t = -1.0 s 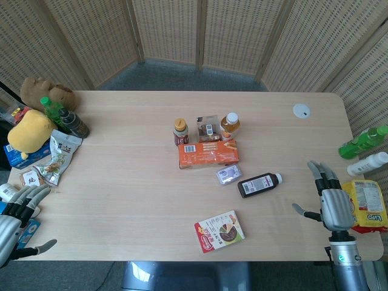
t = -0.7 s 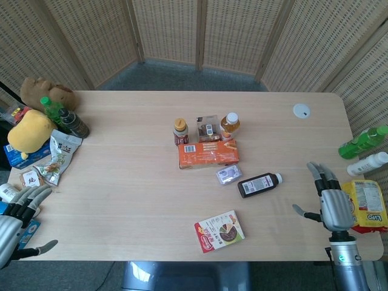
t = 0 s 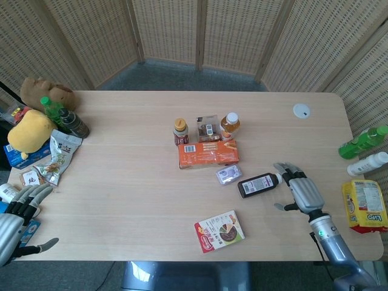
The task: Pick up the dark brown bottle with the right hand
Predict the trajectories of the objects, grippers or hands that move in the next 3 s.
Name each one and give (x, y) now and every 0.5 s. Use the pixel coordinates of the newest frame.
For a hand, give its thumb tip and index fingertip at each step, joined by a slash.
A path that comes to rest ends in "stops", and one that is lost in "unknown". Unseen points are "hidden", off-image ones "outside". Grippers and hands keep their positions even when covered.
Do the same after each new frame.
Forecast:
dark brown bottle with white cap: (259, 185) (259, 185) (259, 185) (258, 186) (248, 179) (228, 161) (222, 156)
right hand: (275, 204)/(274, 164) (266, 201)/(258, 165) (261, 199)/(253, 170) (259, 196)/(253, 177) (245, 190)/(244, 168) (226, 173)/(224, 148) (221, 170)/(218, 144)

